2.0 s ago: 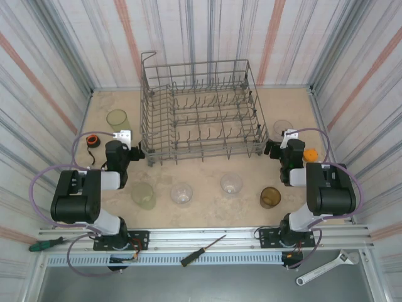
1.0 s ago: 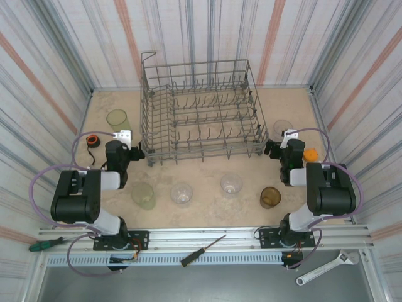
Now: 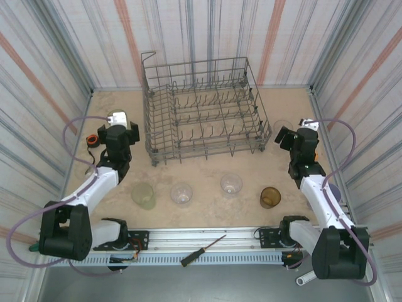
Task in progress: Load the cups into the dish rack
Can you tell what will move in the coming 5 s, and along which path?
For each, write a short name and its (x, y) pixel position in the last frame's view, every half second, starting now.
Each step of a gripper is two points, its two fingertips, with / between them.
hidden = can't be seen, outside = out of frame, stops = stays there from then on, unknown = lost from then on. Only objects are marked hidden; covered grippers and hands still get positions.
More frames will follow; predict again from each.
amber cup: (270, 198) (270, 198) (270, 198) (270, 198) (270, 198) (270, 198) (270, 198) (270, 198) (272, 198) (273, 189) (280, 175)
robot's left gripper: (106, 126)/(130, 123) (99, 120)/(124, 112) (127, 107)/(151, 103) (154, 113)/(177, 113) (160, 116)/(181, 117) (160, 120)/(181, 120) (158, 120)/(180, 120) (158, 120)/(180, 121) (158, 121)/(179, 120) (158, 121)/(179, 120) (158, 117)/(180, 116)
robot's right gripper: (283, 127)/(305, 135) (284, 128)/(305, 139) (282, 129)/(303, 140) (293, 127)/(315, 141) (293, 138)/(314, 153) (275, 152)/(298, 165) (259, 176)/(281, 184) (256, 186)/(271, 193) (263, 191)/(266, 192) (265, 183)/(266, 183) (272, 170)/(273, 170)

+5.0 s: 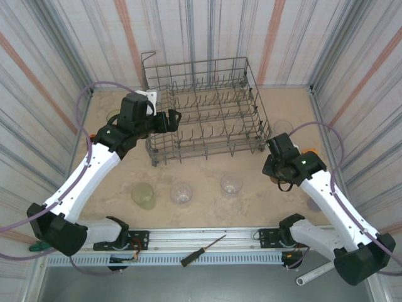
amber cup: (280, 175) (289, 155) (279, 132) (261, 119) (242, 109) (228, 101) (218, 97) (212, 95) (208, 95) (205, 95) (203, 95)
robot's left gripper: (158, 117)/(180, 116) (158, 118)/(180, 116) (160, 119)/(181, 116) (165, 115)/(185, 111) (174, 114)/(192, 107) (182, 110)/(196, 98) (188, 102)/(197, 87) (195, 101)/(202, 85) (197, 99)/(203, 83) (199, 97)/(202, 87) (199, 99)/(202, 88)
robot's right gripper: (272, 169)/(273, 170) (284, 150)/(285, 150) (275, 125)/(276, 125) (258, 111)/(258, 111) (241, 102)/(241, 102) (230, 96)/(230, 96) (223, 90)/(223, 91) (218, 90)/(218, 90) (212, 91)/(212, 91) (209, 89)/(209, 89) (209, 88)/(208, 90)

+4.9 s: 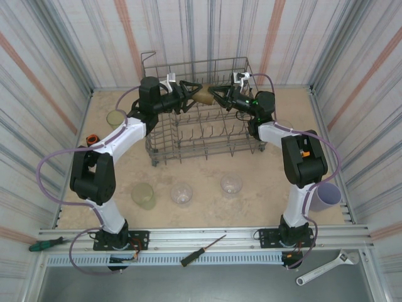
amber cup: (203, 95) (201, 96) (197, 88) (192, 79) (189, 83) (189, 87) (192, 95) (192, 94) (191, 96) (191, 98) (190, 100)
robot's left gripper: (198, 98)/(201, 87) (196, 98)/(199, 88) (188, 91)/(194, 81) (180, 79)/(189, 72) (177, 82)/(189, 77) (180, 82)/(192, 80) (182, 90)/(195, 90) (183, 87)/(196, 89) (183, 90)/(196, 92) (184, 93)/(196, 95) (185, 94)/(197, 98)
robot's right gripper: (209, 88)/(208, 90) (209, 87)/(208, 93) (217, 94)/(221, 102) (226, 109)/(236, 118) (237, 122)/(252, 129) (239, 133)/(257, 139) (239, 137)/(257, 142) stops

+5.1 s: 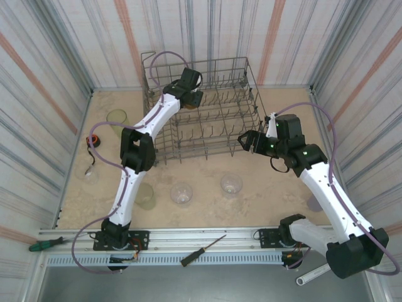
robot's left gripper: (185, 94)/(197, 98) (180, 94)/(199, 98) (177, 88)/(198, 92) (177, 87)/(199, 90) (172, 92)/(194, 95) (172, 101)/(194, 103) (176, 110)/(198, 113) (183, 117)/(204, 120) (188, 111)/(209, 114) (194, 113)/(216, 116) (192, 115)/(214, 118)
robot's right gripper: (239, 139)/(258, 144) (239, 138)/(258, 143) (242, 140)/(260, 144) (244, 143)/(263, 147) (247, 147)/(267, 152) (263, 148)/(283, 158) (280, 158)/(301, 172) (301, 167)/(321, 186) (314, 171)/(332, 192) (311, 174)/(327, 194) (314, 177)/(322, 186)

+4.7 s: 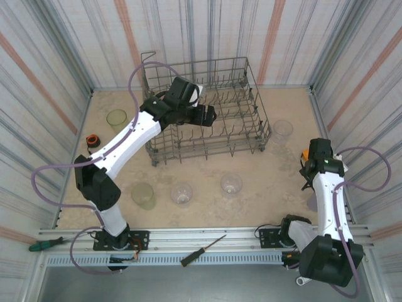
lavender cup: (324, 197) (323, 196) (325, 190) (329, 177) (328, 162) (307, 139) (286, 116) (270, 101) (258, 93) (245, 85) (238, 80)
robot's left gripper: (193, 114)/(215, 117) (192, 116)/(214, 119) (189, 119)/(211, 122) (186, 118)/(208, 121) (184, 120)/(206, 122) (187, 114)/(209, 115) (181, 101)/(202, 99) (170, 98)/(190, 92) (169, 96)/(187, 88) (182, 89)/(199, 79) (193, 86)/(207, 74)
robot's right gripper: (312, 175)/(324, 191) (316, 180)/(319, 184) (317, 182)/(318, 183) (321, 172)/(321, 173) (330, 150)/(331, 151) (318, 133)/(319, 134) (291, 104)/(291, 104) (266, 88)/(266, 89) (253, 81)/(254, 81) (253, 74)/(253, 75) (249, 73)/(249, 74)

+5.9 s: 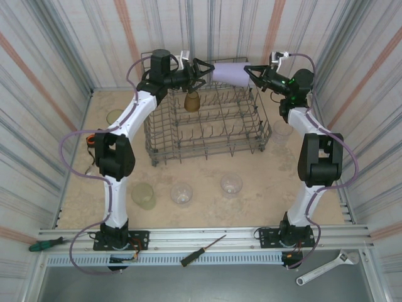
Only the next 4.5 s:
lavender cup: (231, 74) (226, 76) (223, 77) (223, 77) (223, 76) (223, 77) (219, 81) (217, 79) (214, 74) (213, 70)
robot's left gripper: (206, 82)/(213, 69) (208, 81)/(213, 66) (212, 85)/(216, 70) (213, 83)/(216, 70) (213, 82)/(215, 71) (213, 82)/(215, 71) (209, 85)/(212, 75) (204, 81)/(210, 72) (196, 79)/(206, 72) (196, 76)/(207, 72)
robot's right gripper: (244, 68)/(244, 68) (241, 70)/(241, 70) (236, 70)/(236, 71) (235, 71)/(235, 71) (235, 70)/(235, 71) (236, 70)/(234, 76) (240, 71)/(240, 81) (243, 91)/(252, 98) (248, 110)/(261, 116) (257, 115)/(271, 123)

